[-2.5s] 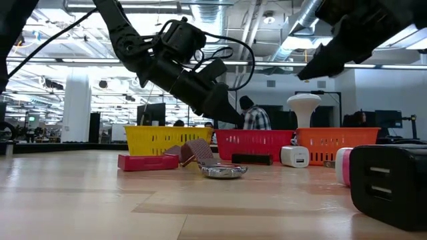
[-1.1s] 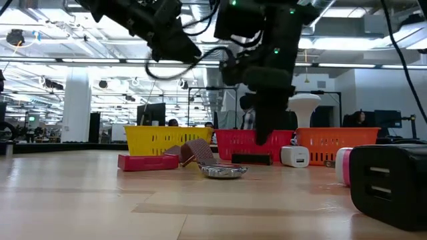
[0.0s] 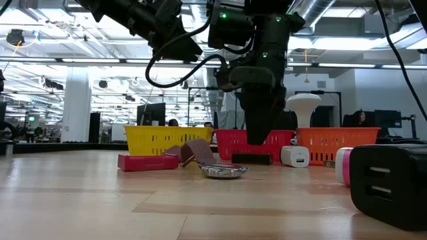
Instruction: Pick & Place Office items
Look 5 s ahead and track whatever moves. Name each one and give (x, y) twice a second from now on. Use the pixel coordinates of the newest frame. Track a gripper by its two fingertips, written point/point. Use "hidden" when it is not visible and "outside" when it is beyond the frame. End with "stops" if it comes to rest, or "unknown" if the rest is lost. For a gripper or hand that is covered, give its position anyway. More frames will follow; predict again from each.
black USB stick: (252, 159) (252, 159) (252, 159) (254, 156) (275, 113) hidden hidden hidden hidden hidden hidden
robot's right gripper: (251, 144)/(258, 145) (251, 153)/(259, 153) (254, 163)/(261, 161) (255, 163)/(259, 162) (271, 115)/(272, 118) (336, 102)/(337, 102) (333, 142)/(334, 139) (337, 153)/(337, 148) (316, 112)/(315, 113) (326, 96)/(330, 102) (395, 64)/(377, 84)

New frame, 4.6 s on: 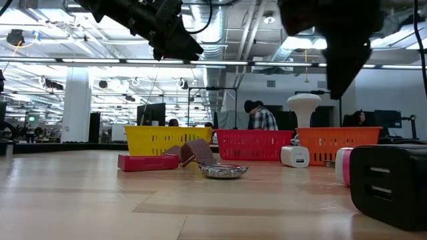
black wristwatch: (406, 155) (406, 155) (406, 155) (406, 155) (406, 155) (406, 155) (406, 155) (378, 136) (300, 99) (230, 83) (218, 84)
robot's left gripper: (198, 58)/(202, 52) (198, 58)/(202, 52) (199, 57)/(203, 51) (199, 57)/(203, 50) (199, 57)/(203, 50) (199, 57)/(203, 50) (199, 57)/(203, 50) (199, 57)/(203, 50) (201, 53)/(204, 45) (205, 53)/(207, 44) (204, 69)/(209, 67)
robot's right gripper: (334, 90)/(337, 99) (413, 61)/(390, 82) outside/(422, 90) outside/(421, 92) (414, 123)/outside (411, 156)/(426, 158) (420, 158)/outside (402, 124)/(402, 128) (286, 94)/(287, 97) (224, 69)/(227, 72) (215, 77)/(217, 81)

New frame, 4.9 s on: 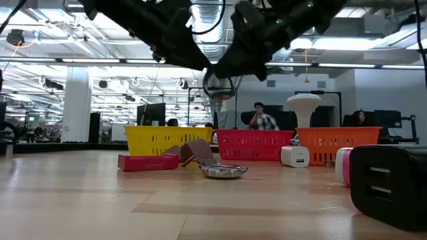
black wristwatch: (219, 83) (213, 89) (210, 81) (205, 70) (201, 64) (197, 64) (195, 65) (194, 67) (181, 77) (172, 89) (166, 124)
robot's left gripper: (204, 69)/(210, 66) (204, 68)/(210, 66) (204, 69)/(209, 68) (203, 70)/(208, 69) (205, 70)/(206, 70) (205, 70)/(205, 70) (205, 70)/(205, 70) (205, 70)/(205, 70) (201, 77)/(201, 77) (193, 90)/(193, 90) (183, 99)/(185, 99)
robot's right gripper: (214, 73)/(216, 77) (212, 79)/(215, 83) (209, 63)/(210, 68) (207, 58)/(208, 63) (204, 53)/(205, 58) (206, 60)/(208, 65) (208, 65)/(210, 69) (209, 69)/(214, 78) (225, 86)/(230, 95) (275, 103)/(277, 115) (408, 63)/(385, 100)

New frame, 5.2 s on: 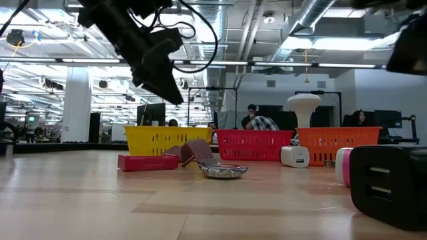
pink and white charger: (350, 167) (350, 167) (350, 167) (350, 167) (357, 167) (370, 167) hidden hidden hidden hidden hidden
robot's left gripper: (179, 103)/(182, 102) (175, 106)/(178, 105) (179, 103)/(183, 102) (181, 102)/(184, 101) (182, 101)/(185, 99) (186, 97)/(190, 96) stops
robot's right gripper: outside outside/(416, 61) (367, 29)/(363, 78) (366, 30)/(374, 79) (360, 76)/(377, 112) (353, 129)/(369, 152) (391, 117)/(395, 121) outside/(398, 118) outside/(401, 154) outside/(390, 173) (398, 170)/(371, 168)

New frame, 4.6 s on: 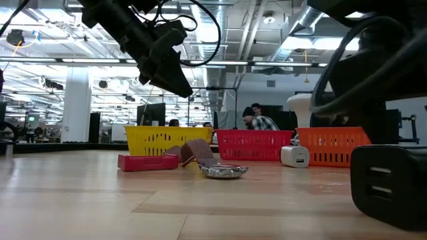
robot's left gripper: (188, 96)/(191, 94) (188, 96)/(192, 94) (188, 96)/(192, 94) (188, 96)/(192, 94) (188, 96)/(191, 94) (188, 96)/(191, 94) (188, 96)/(192, 94) (188, 96)/(192, 93) (194, 88)/(196, 84) (172, 70)/(170, 61) (160, 135)/(160, 133)
robot's right gripper: outside/(391, 175) (371, 150)/(345, 150) (268, 110)/(260, 107) (251, 117)/(248, 115) (247, 115)/(247, 116) (279, 114)/(277, 114) (304, 66)/(302, 68) outside/(411, 36) outside/(419, 69) (348, 63)/(339, 70) (295, 69)/(292, 74)

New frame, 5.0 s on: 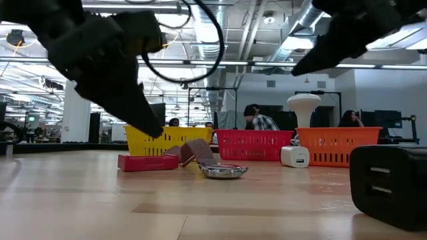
small red box: (148, 163) (152, 154) (155, 155) (157, 143) (173, 77) (175, 68) stops
robot's left gripper: (160, 135)/(160, 133) (153, 160)/(155, 166) (159, 160)/(161, 164) (166, 151)/(167, 151) (183, 75)/(184, 73) stops
robot's right gripper: (295, 69)/(292, 74) (292, 67)/(288, 73) (292, 67)/(288, 73) (273, 85)/(269, 88) (210, 72)/(210, 81) (185, 75)/(184, 84) (186, 68)/(185, 73) (187, 72)/(187, 76) (190, 73)/(189, 78) (194, 80)/(192, 85) (195, 82)/(192, 90)

